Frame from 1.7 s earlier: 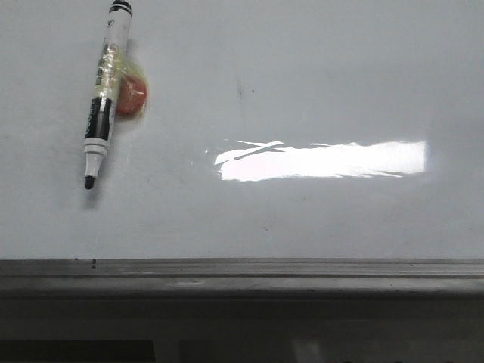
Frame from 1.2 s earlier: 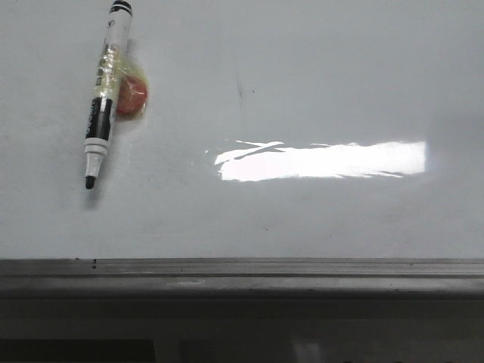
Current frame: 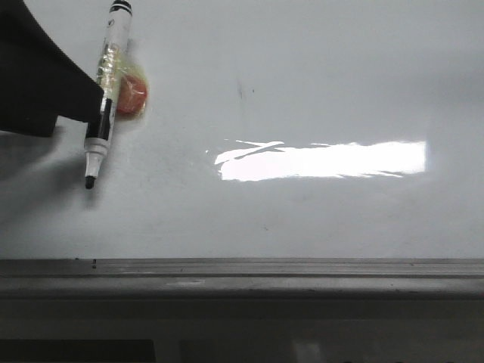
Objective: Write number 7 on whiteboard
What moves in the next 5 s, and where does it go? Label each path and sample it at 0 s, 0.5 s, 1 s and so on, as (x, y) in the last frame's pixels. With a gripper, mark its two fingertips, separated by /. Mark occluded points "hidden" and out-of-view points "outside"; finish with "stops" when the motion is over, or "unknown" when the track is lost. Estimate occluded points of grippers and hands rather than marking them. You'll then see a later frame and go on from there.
black and white marker with taped red magnet: (107, 94) (110, 95) (133, 112) (161, 64) (166, 53) (164, 57) (171, 39) (181, 15) (176, 12) (204, 13) (193, 18)
left gripper: (101, 107)/(54, 127) (136, 119)/(104, 135) (129, 180)/(107, 165) (166, 149)/(162, 124) (175, 139)/(177, 111) (172, 150)/(178, 115) (179, 127)/(176, 95) (187, 95)/(174, 68) outside outside outside

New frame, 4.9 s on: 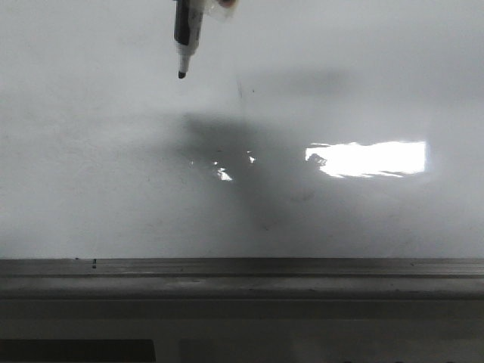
black and white marker with taped red magnet: (191, 15) (201, 28) (209, 30) (312, 12) (304, 110) hidden (94, 26) (88, 56) (84, 56) (86, 59) (80, 54)
left gripper: outside outside outside outside outside outside (14, 70)/(33, 47) (76, 172)/(109, 122) (117, 177)/(139, 135) (119, 174)/(133, 146) (115, 147)/(112, 136)
right gripper: outside (206, 41)/(180, 21) (204, 24)/(183, 18) outside (262, 145)/(287, 104) outside outside (29, 20)/(67, 12) (27, 18)/(65, 10) (27, 26)/(65, 17) outside

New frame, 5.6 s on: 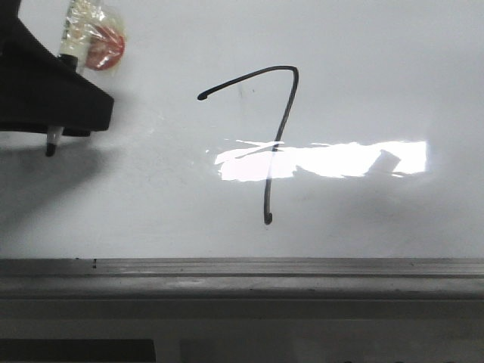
black and white marker with taped red magnet: (74, 49) (83, 56) (108, 68) (112, 74) (111, 81) (111, 87) stops
left gripper: (110, 114)/(88, 125) (119, 113)/(100, 128) (141, 124)/(122, 138) outside outside outside outside outside outside outside outside

